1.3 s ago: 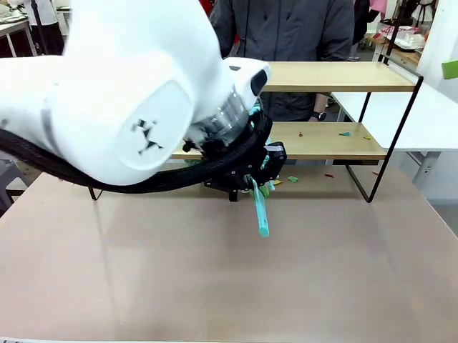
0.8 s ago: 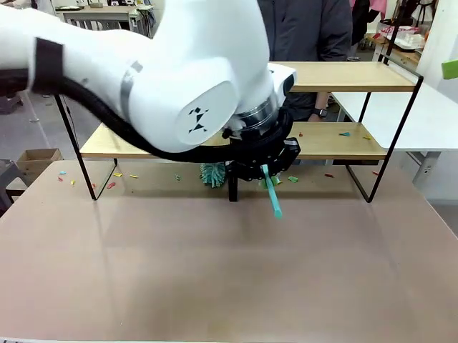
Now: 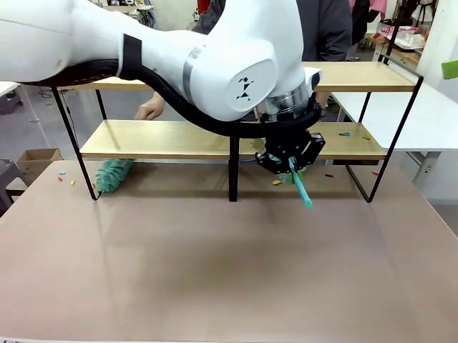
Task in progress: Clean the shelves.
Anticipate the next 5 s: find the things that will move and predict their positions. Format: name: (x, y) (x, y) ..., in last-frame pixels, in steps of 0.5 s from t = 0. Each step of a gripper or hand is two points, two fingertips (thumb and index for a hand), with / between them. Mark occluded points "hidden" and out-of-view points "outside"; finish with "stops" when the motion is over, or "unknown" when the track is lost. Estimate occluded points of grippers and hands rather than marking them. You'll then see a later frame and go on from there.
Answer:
turquoise duster with flat handle: (281, 146) (320, 146) (358, 147) (389, 147) (377, 152) (338, 164) (279, 177) (187, 150) (74, 78) (19, 30) (1, 7)
teal fluffy duster: (123, 157) (140, 153) (157, 150) (179, 146) (210, 146) (224, 144) (225, 144) (221, 143) (236, 128) (245, 133) (241, 157)
blue paper scrap: (345, 134) (351, 151) (356, 169) (361, 184) (361, 184) hidden (361, 184) stops
yellow paper scrap: (367, 137) (367, 155) (367, 173) (367, 188) (367, 188) hidden (367, 188) stops
small multicoloured paper scraps: (96, 184) (94, 184) (91, 183) (89, 182) stops
hand on the left: (148, 119)/(137, 124) outside outside outside outside (220, 131)/(215, 136) outside outside (229, 102)/(226, 107) (238, 109)/(233, 114) (253, 120)/(244, 125)
hand on the right: outside outside outside (308, 132)/(311, 140) outside outside (296, 143)/(299, 150) (296, 143)/(300, 150) (298, 140)/(302, 147) (305, 139)/(309, 146) (315, 140)/(318, 147)
robot's left gripper: (302, 178)/(297, 180) (339, 179)/(333, 181) (394, 193)/(387, 194) (413, 174)/(407, 177) (401, 165)/(394, 168) (311, 200)/(304, 201) (257, 210)/(250, 212) (159, 188)/(154, 191) outside outside outside

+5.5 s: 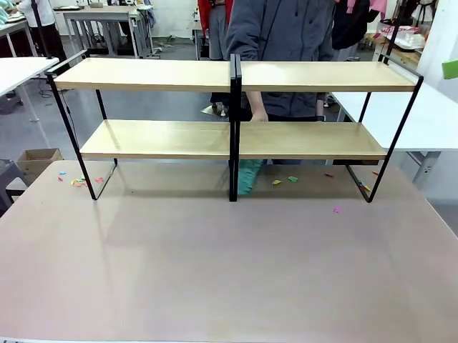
turquoise duster with flat handle: (3, 9) (14, 24) (65, 105) (100, 193) (111, 199) (128, 220) (132, 224) (132, 237) (131, 248) stops
teal fluffy duster: (251, 161) (305, 162) (336, 158) (310, 154) (275, 146) (236, 146) hidden hidden hidden hidden hidden
yellow paper scrap: (367, 188) (369, 189) (377, 193) (381, 194) stops
yellow paper scrap: (277, 182) hidden hidden (371, 170) stops
red paper scrap: (329, 175) (329, 175) hidden (368, 187) stops
hand on the left: (265, 126)/(257, 131) (297, 126)/(290, 132) (317, 120)/(311, 126) (293, 119)/(286, 125) (248, 126)/(242, 133) (217, 143)/(212, 149) (208, 159)/(203, 164) (209, 158)/(204, 163) stops
hand on the right: (313, 140)/(317, 147) (312, 139)/(316, 146) (312, 139)/(316, 146) (312, 140)/(316, 147) (309, 143)/(313, 150) (300, 150)/(303, 157) (296, 159)/(300, 164) stops
robot's left gripper: outside outside outside (13, 218)/(16, 219) (12, 222)/(15, 223) (65, 236)/(67, 237) (71, 233)/(74, 235) (57, 227)/(65, 229) outside/(13, 224) outside outside
robot's right gripper: outside/(445, 70) outside/(446, 69) (414, 111)/(406, 94) (409, 175)/(393, 149) (415, 185)/(397, 159) (414, 184)/(396, 158) (414, 184)/(396, 159) (414, 184)/(396, 159) (414, 184)/(396, 159) (414, 184)/(396, 159) (417, 149)/(412, 106)

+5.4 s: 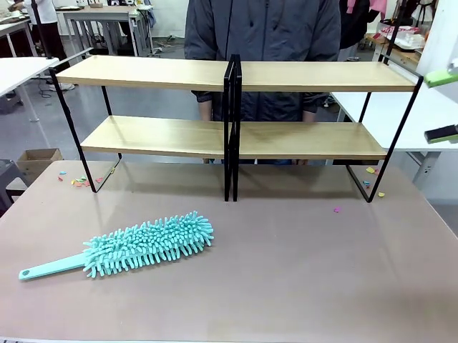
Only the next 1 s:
robot's right gripper: (422, 139)/(421, 89) (417, 145)/(414, 99) (418, 145)/(415, 99)

